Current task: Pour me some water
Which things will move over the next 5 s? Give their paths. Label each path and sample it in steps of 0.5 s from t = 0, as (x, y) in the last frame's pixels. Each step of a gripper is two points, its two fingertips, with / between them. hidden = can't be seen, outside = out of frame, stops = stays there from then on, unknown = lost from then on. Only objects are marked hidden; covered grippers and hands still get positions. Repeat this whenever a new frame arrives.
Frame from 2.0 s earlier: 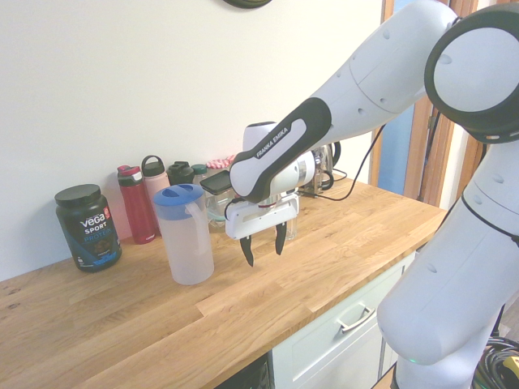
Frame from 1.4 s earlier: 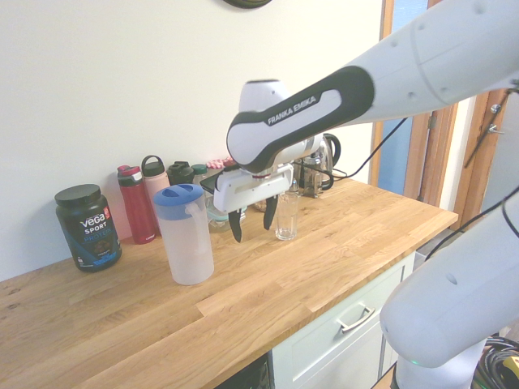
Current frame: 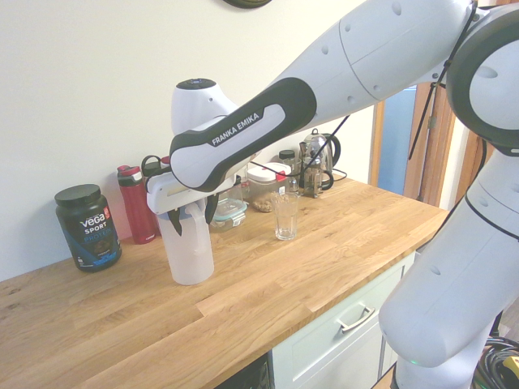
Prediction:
translucent pitcher with blue lid: (186, 234) (186, 234) (184, 235) (199, 217) (226, 197) (261, 179) (297, 161) (336, 157) (351, 165) (338, 175) (332, 179)
robot gripper: (181, 236)/(208, 224) (187, 234)/(206, 223) (193, 233)/(205, 223) (213, 206)/(222, 199) (243, 182)/(249, 177) (279, 162)/(284, 158) (316, 143)/(318, 140) (354, 137)/(354, 134) (366, 145)/(364, 142) (349, 155)/(346, 152) (339, 161)/(336, 158)

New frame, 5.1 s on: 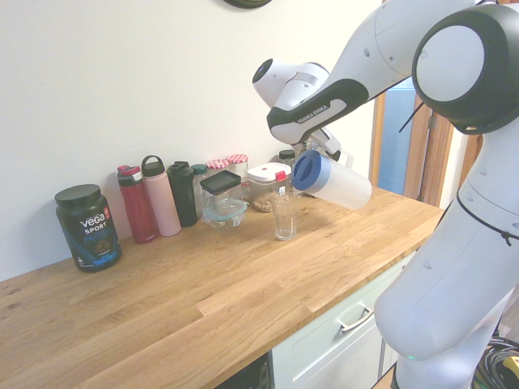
translucent pitcher with blue lid: (332, 179) (326, 175) (322, 175) (321, 163) (321, 146) (276, 131) (210, 159) (171, 211) (176, 241) (166, 243) (155, 241)
robot gripper: (337, 163)/(334, 160) (338, 161)/(335, 157) (336, 160)/(333, 157) (335, 145)/(332, 142) (333, 124)/(331, 121) (297, 107)/(297, 104) (238, 138)/(243, 134) (200, 207)/(206, 202) (202, 236)/(207, 230) (186, 236)/(192, 230) (170, 233)/(176, 227)

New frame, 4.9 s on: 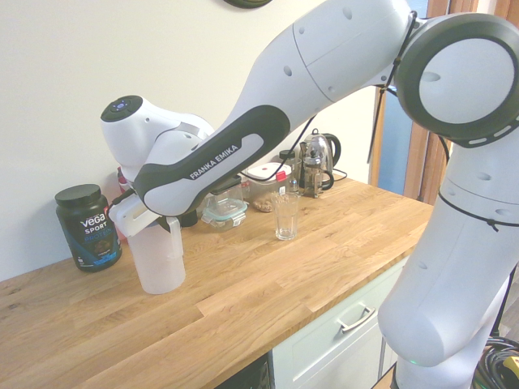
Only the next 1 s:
robot gripper: (170, 233)/(176, 227) (170, 234)/(180, 226) (172, 241)/(187, 230)

